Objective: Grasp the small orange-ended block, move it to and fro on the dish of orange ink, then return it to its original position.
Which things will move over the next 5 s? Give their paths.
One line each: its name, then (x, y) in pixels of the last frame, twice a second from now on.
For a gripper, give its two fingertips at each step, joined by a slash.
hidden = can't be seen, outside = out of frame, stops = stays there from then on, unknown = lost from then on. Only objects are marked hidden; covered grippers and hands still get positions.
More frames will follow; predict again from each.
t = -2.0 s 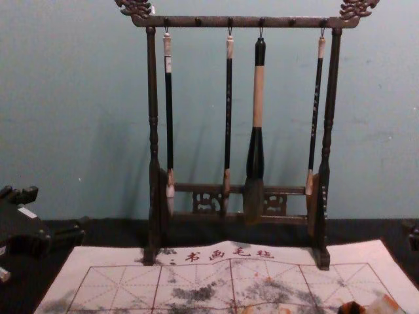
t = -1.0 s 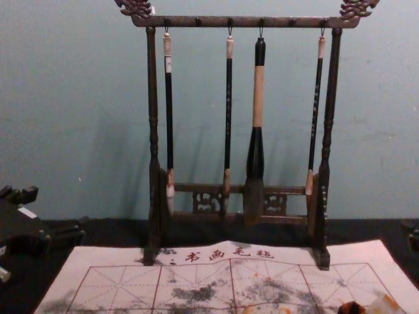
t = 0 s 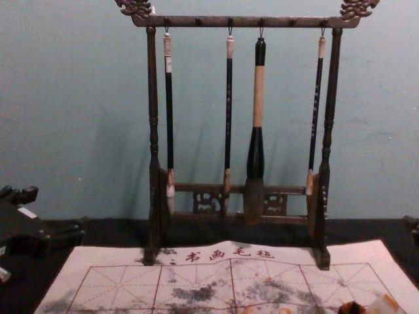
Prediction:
right gripper: (414, 240)/(406, 224) outside (418, 313)/(410, 290) (417, 313)/(398, 299) (415, 313)/(403, 287) (410, 313)/(397, 291) (408, 313)/(395, 293) (400, 313)/(391, 295) (383, 310)/(388, 300) stops

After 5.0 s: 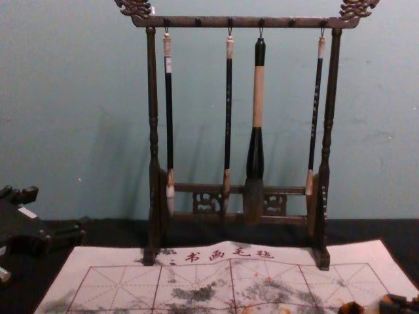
small orange-ended block: (378, 309) (376, 289) (373, 269) (330, 251) (283, 277) (262, 290) (259, 303) (255, 309) (245, 309) (242, 307) (257, 305)
right gripper: (382, 309)/(387, 300) (386, 285)/(391, 275) (391, 261)/(396, 249) (342, 241)/(350, 229) (289, 266)/(295, 251) (264, 275)/(270, 260) (259, 294)/(263, 277) (251, 312)/(255, 296) (241, 310)/(245, 294) (240, 304)/(244, 288) (256, 299)/(260, 282)

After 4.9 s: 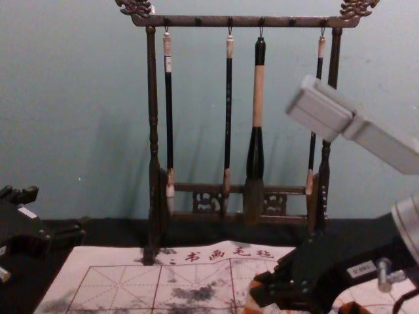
small orange-ended block: (253, 305) (271, 308) (257, 312) (247, 309) (257, 304) (269, 305) (269, 308) (259, 308) (254, 307) (268, 306) (270, 309)
right gripper: (253, 296)/(257, 280) (268, 308)/(272, 291) (255, 313)/(257, 303) (244, 311)/(247, 295) (255, 295)/(258, 279) (267, 299)/(270, 282) (266, 306)/(269, 289) (256, 306)/(259, 289) (251, 305)/(254, 289) (266, 303)/(269, 286) (267, 311)/(270, 295)

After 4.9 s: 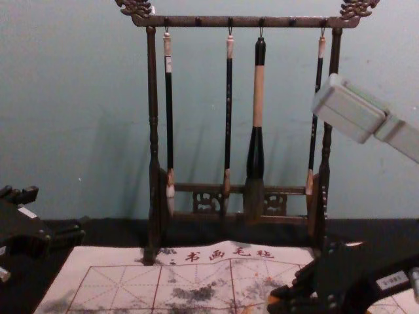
small orange-ended block: (272, 309) (260, 312) (253, 308) (267, 306) (267, 309) (264, 305) (307, 294) (349, 282) (376, 280) (377, 289) (374, 292)
right gripper: (269, 310)/(272, 293) (257, 313)/(261, 302) (251, 307)/(254, 290) (266, 302)/(269, 285) (264, 310)/(268, 294) (264, 300)/(266, 282) (310, 284)/(313, 268) (356, 269)/(360, 253) (383, 265)/(388, 249) (383, 273)/(389, 257) (379, 277)/(384, 262)

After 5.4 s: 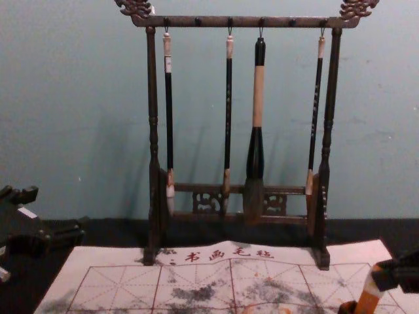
small orange-ended block: (371, 296) (368, 304) (367, 307) (367, 308) (368, 308) (370, 307) (374, 307) stops
right gripper: (375, 281)/(379, 266) (370, 294)/(374, 279) (368, 302)/(372, 287) (367, 305)/(371, 290) (365, 306)/(371, 289) (365, 309)/(370, 286) (380, 313)/(373, 280) outside outside outside outside

